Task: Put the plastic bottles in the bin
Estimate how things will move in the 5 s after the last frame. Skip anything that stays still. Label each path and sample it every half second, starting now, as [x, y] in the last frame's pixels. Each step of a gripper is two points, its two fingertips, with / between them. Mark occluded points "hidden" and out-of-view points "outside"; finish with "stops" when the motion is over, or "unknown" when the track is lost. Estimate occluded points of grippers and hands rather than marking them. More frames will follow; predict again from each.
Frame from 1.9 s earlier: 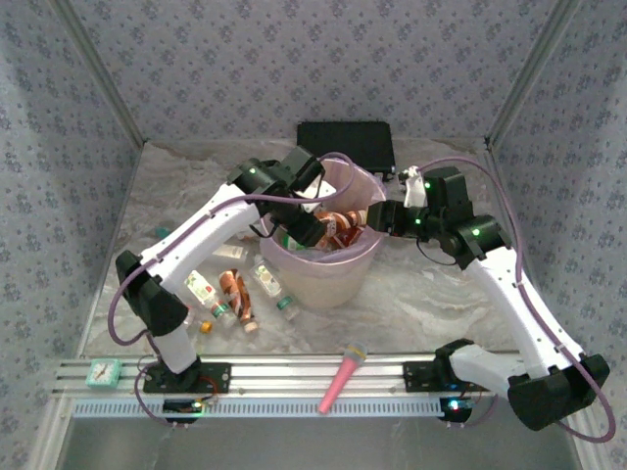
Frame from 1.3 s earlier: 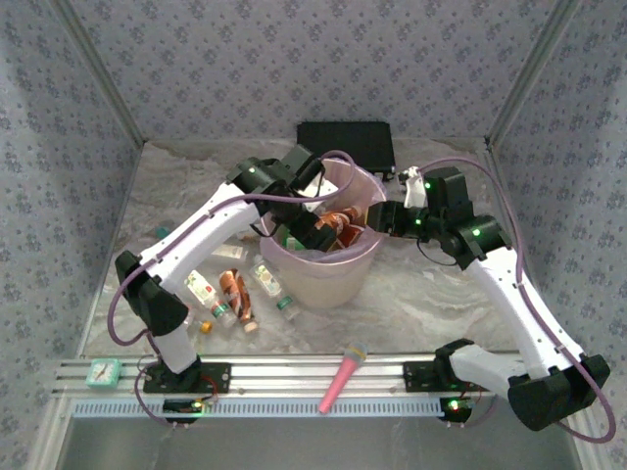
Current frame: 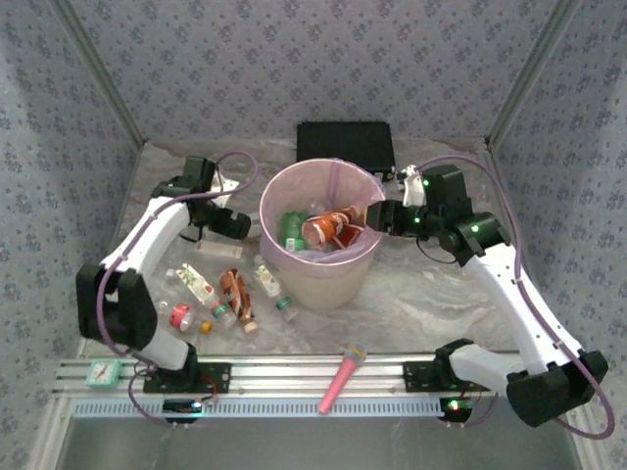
white-labelled bottle: [250, 227] [247, 227] [243, 219] [239, 210] [228, 192] [217, 161] [282, 160] [334, 199] [341, 219] [340, 228] [339, 238]
robot's left gripper: [211, 219]/[243, 230] [223, 216]/[249, 228] [224, 210]/[250, 222] [225, 212]/[244, 219] [220, 208]/[238, 213] [196, 164]/[220, 166] [275, 170]/[295, 182] [321, 202]/[338, 215] [322, 230]/[338, 241] [320, 227]/[346, 247] [298, 209]/[328, 229]
robot's right gripper: [365, 216]/[378, 218] [365, 215]/[377, 217] [365, 215]/[377, 217] [365, 215]/[377, 217] [365, 215]/[377, 217] [366, 215]/[378, 217] [370, 215]/[382, 219] [371, 215]/[383, 219] [372, 205]/[390, 209] stops

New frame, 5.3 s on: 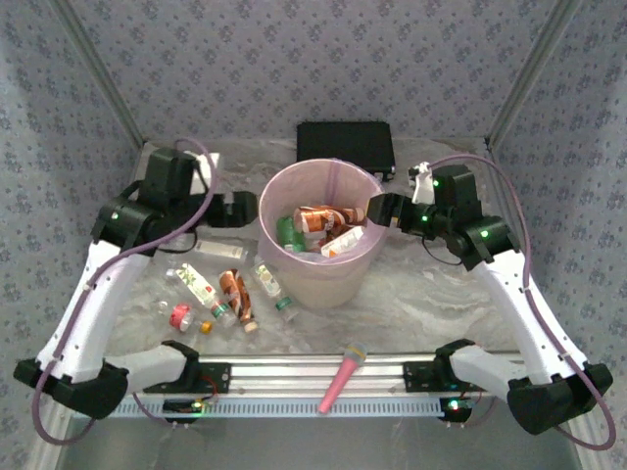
clear bottle with blue label: [176, 251] [176, 251] [176, 251] [176, 251] [176, 251] [176, 251] [176, 250] [188, 228] [210, 191] [231, 154] [280, 184]
robot's left gripper: [216, 206]/[254, 205] [153, 244]/[188, 227] [154, 251]/[183, 239] [163, 256]/[191, 243] [169, 247]/[196, 236] [153, 249]/[184, 236] [167, 264]/[191, 253] [175, 266]/[193, 259] [167, 236]/[184, 230] [218, 172]/[236, 175] [305, 187]/[320, 197]

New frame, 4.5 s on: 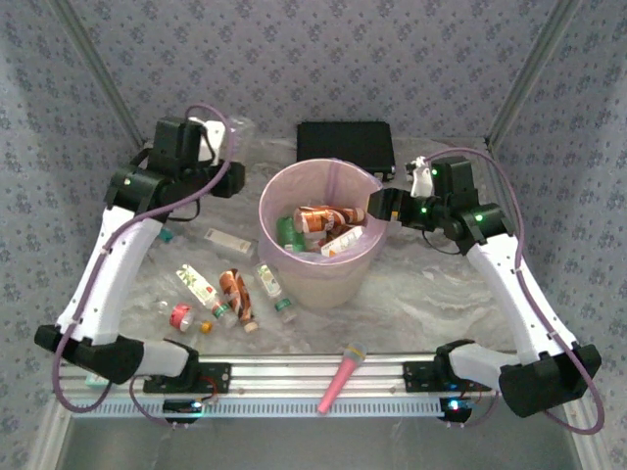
clear bottle with blue label: [231, 154] [280, 184] [328, 215] [334, 224] [318, 235] [314, 238] stops
clear square bottle with beige label: [231, 244] [231, 244] [231, 244] [231, 244] [231, 244] [231, 244] [231, 243] [231, 240] [229, 237] [232, 225] [248, 181]
robot's left gripper: [219, 172]/[238, 174] [306, 188]/[321, 197] [320, 225]/[334, 235] [312, 237]/[328, 249] [295, 218]/[323, 233] [211, 220]/[232, 206] [213, 244]/[226, 226] [217, 252]/[230, 230] [219, 252]/[230, 234] [204, 219]/[216, 202] [219, 161]/[238, 153]
robot's right gripper: [368, 205]/[391, 211] [374, 197]/[398, 203] [386, 181]/[410, 186] [380, 191]/[403, 196] [377, 193]/[399, 198] [373, 195]/[395, 199] [374, 199]/[397, 203] stops

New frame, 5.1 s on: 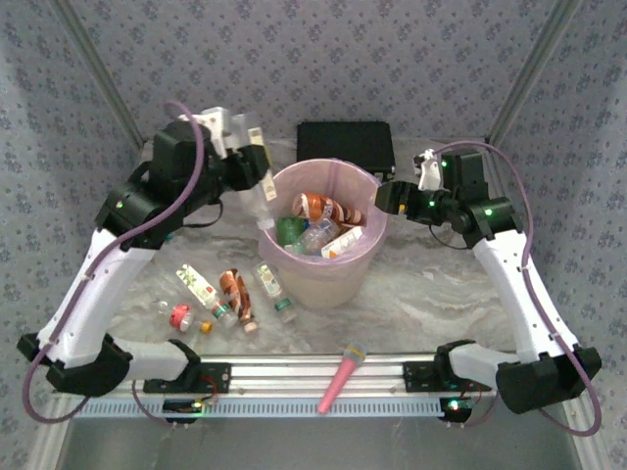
clear bottle with blue label: [313, 238] [313, 238] [311, 236] [308, 234] [306, 230] [305, 225] stops
clear square bottle with beige label: [253, 169] [306, 202] [327, 222] [330, 229] stops
red-labelled bottle with yellow cap: [180, 316] [180, 316] [180, 316] [180, 316] [180, 316] [180, 316] [180, 316] [180, 316] [180, 316] [178, 315] [164, 284]
robot's left gripper: [243, 158]/[263, 154] [319, 185]/[337, 190] [320, 208]/[346, 221] [332, 204]/[349, 213] [328, 207]/[352, 216] [211, 207]/[246, 201] [173, 293]/[194, 265] [164, 314]/[179, 285] [173, 327]/[184, 298] [182, 333]/[189, 309] [169, 307]/[175, 285]
robot's right gripper: [376, 198]/[396, 205] [374, 202]/[389, 209] [372, 201]/[387, 208] [372, 201]/[386, 208] [371, 202]/[386, 208] [370, 202]/[385, 208] [367, 200]/[383, 206] stops

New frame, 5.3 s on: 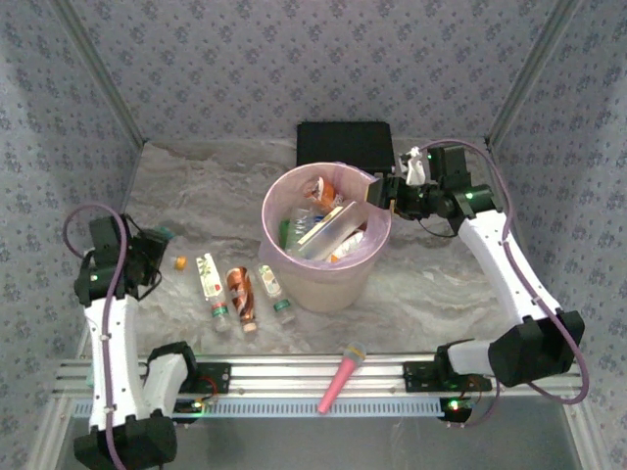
red-labelled bottle with yellow cap: [150, 251] [213, 153] [275, 173] [336, 193] [346, 211] [345, 218] stops
large tea bottle with floral label: [213, 290] [213, 290] [213, 290] [213, 290] [213, 290] [213, 290] [213, 290] [213, 290] [213, 290] [212, 291] [212, 260]
robot's left gripper: [153, 265]/[160, 242] [214, 166]/[230, 150] [310, 161]/[333, 160] [337, 195]/[359, 199] [327, 214]/[352, 218] [329, 195]/[344, 197] [332, 202]/[342, 203] [223, 211]/[256, 203] [190, 289]/[221, 272] [197, 305]/[223, 287] [201, 298]/[218, 285]

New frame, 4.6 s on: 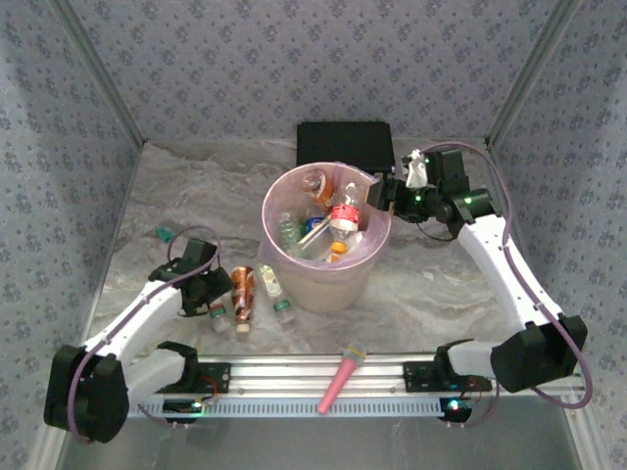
brown coffee bottle: [324, 194] [324, 194] [324, 194] [324, 194] [324, 194] hidden hidden hidden hidden hidden [306, 208]
red-labelled bottle with yellow cap: [345, 216] [345, 216] [345, 216] [345, 216] [345, 216] [344, 216] [346, 214] [354, 213] stops
large tea bottle with floral label: [212, 292] [212, 252] [213, 211] [214, 171] [294, 188] [312, 208] [319, 219] [328, 224] stops
robot's left gripper: [199, 303]/[223, 286] [200, 298]/[217, 285] [186, 269]/[203, 256] [207, 182]/[226, 173] [297, 180]/[318, 179] [296, 215]/[323, 216] [296, 185]/[317, 188] [301, 196]/[313, 196] [303, 193]/[323, 192] [295, 184]/[324, 186] [215, 181]/[249, 177]
robot's right gripper: [367, 198]/[383, 205] [367, 198]/[384, 205] [368, 196]/[384, 203] [366, 194]/[383, 201] [364, 194]/[381, 200] [364, 194]/[381, 200] [364, 194]/[381, 200] [364, 194]/[381, 200] [364, 185]/[383, 192] [365, 180]/[386, 186] [352, 192]/[373, 191]

